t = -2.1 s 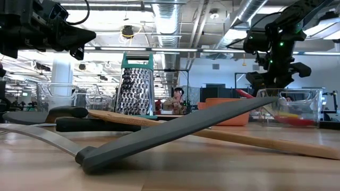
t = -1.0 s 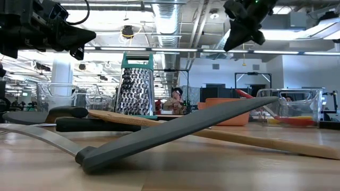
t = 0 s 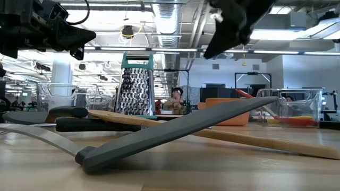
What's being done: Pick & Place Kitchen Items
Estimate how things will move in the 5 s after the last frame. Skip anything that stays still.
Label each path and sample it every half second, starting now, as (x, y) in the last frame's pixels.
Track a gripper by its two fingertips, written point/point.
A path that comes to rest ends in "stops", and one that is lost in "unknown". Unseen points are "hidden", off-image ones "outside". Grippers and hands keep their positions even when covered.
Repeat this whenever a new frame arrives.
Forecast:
robot's left gripper: (95, 36)/(95, 36) (95, 36)/(95, 36) (95, 36)/(95, 36) (95, 36)/(95, 36) (95, 36)/(95, 36) (98, 42)/(98, 42) (110, 42)/(110, 42) (155, 53)/(155, 53) (168, 79)/(168, 79) (165, 105)/(165, 105) (179, 90)/(179, 90)
robot's right gripper: (205, 59)/(205, 59) (175, 70)/(175, 70) (168, 62)/(168, 62) (171, 67)/(171, 67) (163, 61)/(163, 61) (167, 31)/(167, 31) (202, 14)/(202, 14) (228, 17)/(228, 17) (237, 12)/(237, 12) (242, 8)/(242, 8) (242, 6)/(242, 6)

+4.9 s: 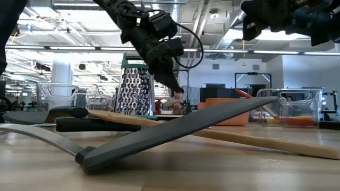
robot's left gripper: (178, 91)/(178, 91) (175, 104)/(175, 104) (179, 100)/(179, 100) (184, 97)/(184, 97) (185, 96)/(185, 96) (189, 93)/(189, 93) (194, 89)/(194, 89) (199, 84)/(199, 84) (201, 82)/(201, 82) (204, 80)/(204, 80) (206, 78)/(206, 78)
robot's right gripper: (242, 6)/(242, 6) (242, 9)/(242, 9) (242, 10)/(242, 10) (242, 10)/(242, 10) (242, 12)/(242, 12) (241, 18)/(241, 18) (241, 18)/(241, 18) (240, 20)/(240, 20) (238, 22)/(238, 22) stops

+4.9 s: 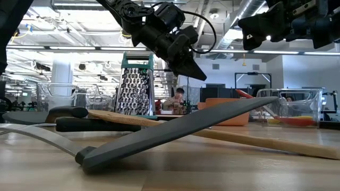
robot's left gripper: (205, 78)/(205, 78) (206, 77)/(206, 77) (207, 75)/(207, 75) (184, 97)/(184, 97) (172, 104)/(172, 104) (168, 112)/(169, 111) (168, 119)/(168, 119) (166, 124)/(166, 124) (165, 130)/(166, 130) stops

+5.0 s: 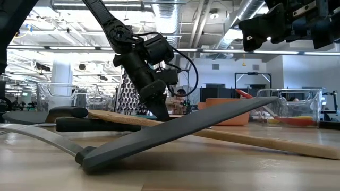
wooden spatula: hidden (165, 117) (162, 89) (158, 67) (154, 61) (154, 60) (156, 58) (158, 56) (159, 55) (158, 55) (156, 56)
robot's left gripper: (168, 129)/(168, 129) (167, 124)/(167, 124) (171, 89)/(171, 89) (165, 63)/(165, 63) (163, 61)/(163, 61) (162, 62)/(162, 62) (161, 63)/(161, 63) (167, 57)/(167, 57) (169, 56)/(169, 56) (171, 53)/(171, 53) (167, 57)/(167, 57)
robot's right gripper: (239, 26)/(239, 26) (239, 26)/(239, 26) (239, 26)/(239, 26) (235, 32)/(235, 32) (224, 27)/(224, 27) (202, 34)/(202, 34) (189, 39)/(189, 39) (189, 37)/(188, 36) (190, 41)/(189, 39) (181, 57)/(180, 51) (175, 52)/(175, 45)

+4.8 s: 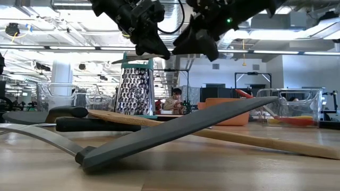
wooden spatula: (156, 56) (156, 56) (155, 56) (155, 53) (156, 52) (163, 55) (179, 64) (198, 75) (215, 86) (219, 94) (220, 98)
robot's left gripper: (168, 57)/(168, 57) (167, 56)/(168, 56) (167, 56)/(168, 56) (168, 55)/(168, 55) (174, 50)/(175, 48) (176, 27)/(176, 25) (149, 33)/(149, 33) (128, 37)/(128, 37) stops
robot's right gripper: (173, 52)/(174, 45) (176, 56)/(176, 50) (177, 60)/(177, 58) (178, 60)/(178, 59) (177, 59)/(177, 58) (180, 64)/(181, 63) (192, 73)/(192, 73) (207, 71)/(208, 71) (219, 92)/(220, 92) (224, 99)/(224, 99) (225, 102)/(225, 102)

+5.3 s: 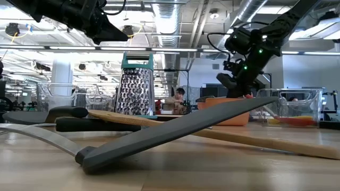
robot's left gripper: (128, 39)/(128, 39) (128, 39)/(128, 39) (128, 39)/(128, 39) (128, 39)/(128, 39) (128, 39)/(128, 39) (123, 51)/(123, 51) (124, 32)/(124, 32) (148, 64)/(148, 64) (144, 37)/(144, 37) (115, 28)/(115, 28) (108, 33)/(108, 33)
robot's right gripper: (227, 103)/(228, 103) (227, 103)/(227, 103) (224, 103)/(228, 104) (211, 92)/(212, 92) (198, 77)/(198, 77) (200, 71)/(200, 71) (197, 67)/(197, 67) (197, 67)/(197, 67) (183, 66)/(183, 66) (168, 97)/(168, 97) (173, 110)/(171, 110)

